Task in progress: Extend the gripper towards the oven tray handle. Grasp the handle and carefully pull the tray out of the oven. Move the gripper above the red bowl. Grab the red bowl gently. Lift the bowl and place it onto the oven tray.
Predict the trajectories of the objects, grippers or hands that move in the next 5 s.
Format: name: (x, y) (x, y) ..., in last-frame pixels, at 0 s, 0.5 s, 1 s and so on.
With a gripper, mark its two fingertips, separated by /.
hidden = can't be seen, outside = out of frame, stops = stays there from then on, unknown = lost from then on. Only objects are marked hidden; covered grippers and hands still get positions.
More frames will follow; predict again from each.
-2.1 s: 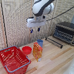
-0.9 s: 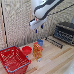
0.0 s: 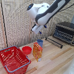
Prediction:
dark oven tray: (67, 32) (67, 32) (67, 32) (67, 32) (67, 32) (67, 32) (67, 32) (67, 32) (67, 32) (66, 32) (66, 33)
gripper: (46, 28)/(42, 33) (49, 29)/(45, 34) (53, 29)/(49, 34) (58, 30)/(54, 35) (62, 31)/(58, 35) (65, 31)/(61, 36) (66, 32)/(62, 37) (67, 33)/(64, 37) (66, 35)/(65, 35) (65, 35)/(65, 35) (62, 36)/(62, 36)

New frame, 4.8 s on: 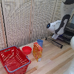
dark oven tray: (66, 33) (65, 33) (64, 34) (63, 34) stops
gripper: (63, 35)/(63, 36) (62, 36)/(62, 36) (62, 36)/(62, 36) (58, 34)/(58, 34) (56, 34)/(55, 35) (57, 27)/(53, 32) (55, 26)/(51, 31) (51, 27)/(47, 32) (47, 31)/(42, 35) (42, 35)/(37, 39) (37, 38)/(32, 42)

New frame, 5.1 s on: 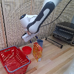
red bowl: (27, 50) (27, 50) (27, 50) (27, 50) (28, 50) (28, 50) (27, 44) (28, 38) (31, 31) (37, 28) (42, 28)
gripper: (37, 38)/(32, 42) (35, 41)/(30, 44) (35, 46)/(30, 49) (35, 48)/(30, 51) (34, 49)/(31, 51) (32, 49)/(32, 49) (31, 44)/(31, 44) (32, 36)/(32, 36) (36, 29)/(35, 29) (42, 26)/(42, 26) (47, 27)/(47, 27)

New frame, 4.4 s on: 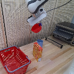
red bowl: (37, 28) (41, 28) (45, 28) (50, 28) (49, 26) (49, 24) (53, 21) (57, 25) (60, 28) (61, 31) (62, 33)
gripper: (41, 26)/(41, 26) (46, 27)/(46, 27) (52, 27)/(51, 27) (55, 27)/(55, 27) (54, 27)/(54, 27) (54, 24)/(54, 25) (59, 20)/(59, 20) (64, 24)/(64, 24) (66, 28)/(66, 28) (68, 32)/(68, 32) (69, 32)/(66, 32)

